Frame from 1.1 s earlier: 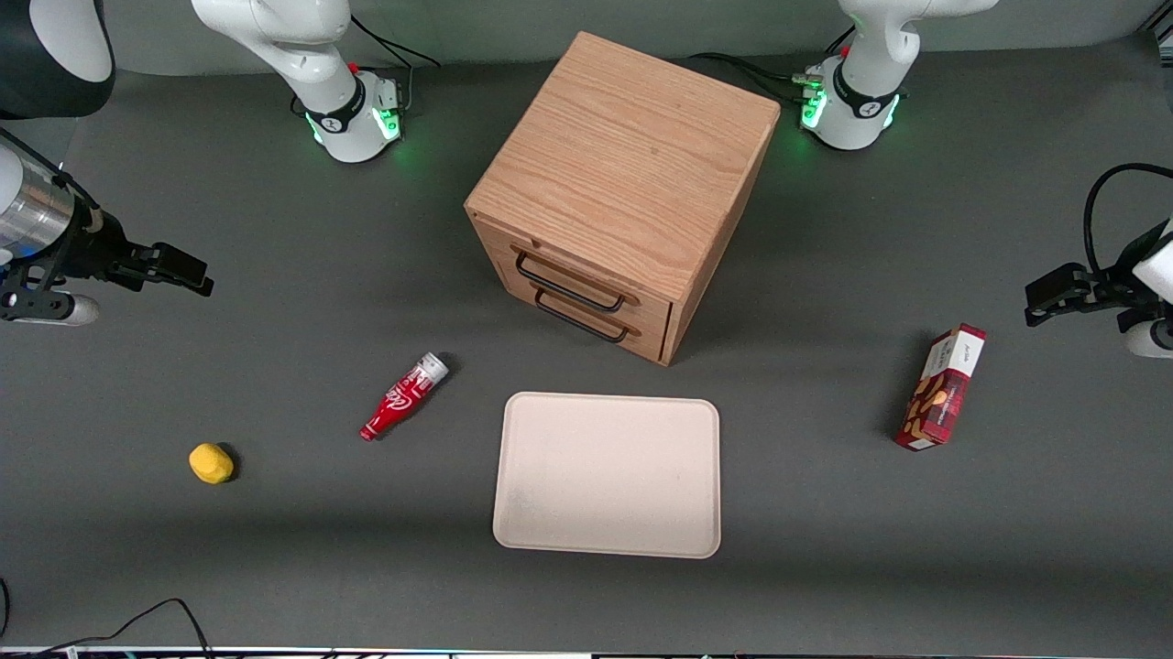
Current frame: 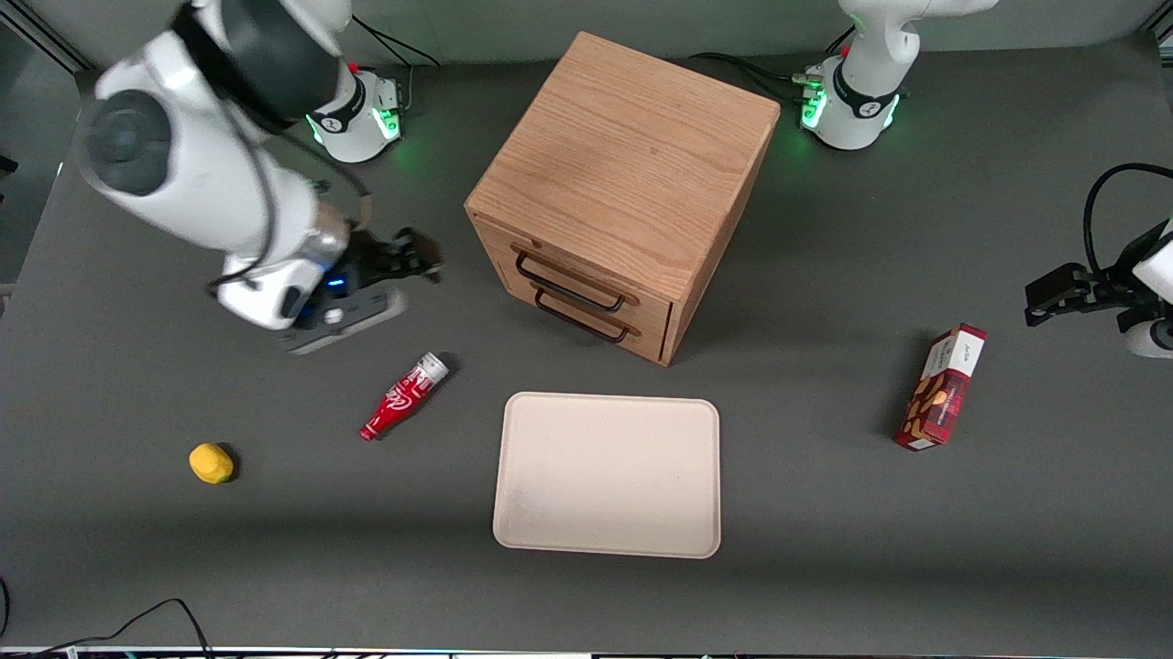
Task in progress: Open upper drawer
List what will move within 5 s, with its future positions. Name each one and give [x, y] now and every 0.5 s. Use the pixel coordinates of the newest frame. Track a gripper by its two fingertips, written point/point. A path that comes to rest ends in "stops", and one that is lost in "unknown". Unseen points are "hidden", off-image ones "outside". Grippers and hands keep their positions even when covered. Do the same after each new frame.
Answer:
upper wooden drawer with black handle: [612, 207] [612, 207] [612, 207] [612, 207] [612, 207] [608, 216] [597, 237] [577, 273] [554, 317] [541, 337] [538, 343]
gripper: [375, 304]/[436, 278] [487, 298]/[540, 260] [507, 317]/[555, 274] [526, 326]/[565, 278] [530, 332]/[564, 282] [535, 342]/[566, 292] [506, 377]/[537, 326] [486, 431]/[521, 379] [459, 475]/[496, 423] [440, 488]/[480, 437] [429, 489]/[468, 437]

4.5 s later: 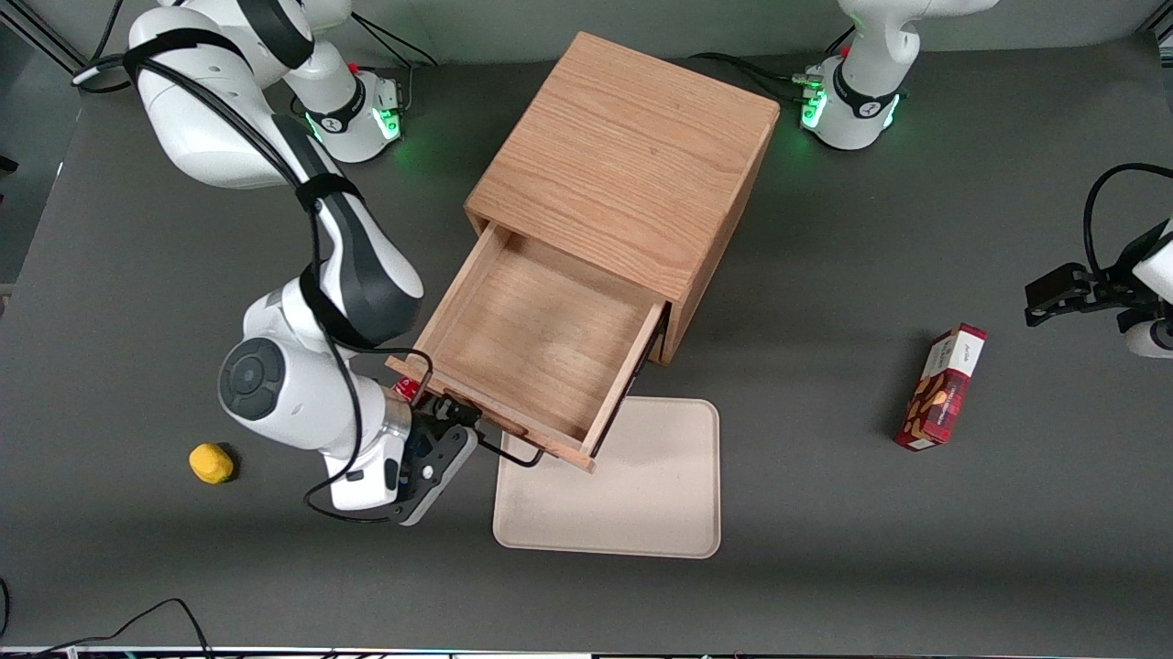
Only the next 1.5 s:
gripper: [441, 488]/[480, 437] [429, 489]/[468, 437] [346, 508]/[395, 454] [182, 411]/[243, 370]

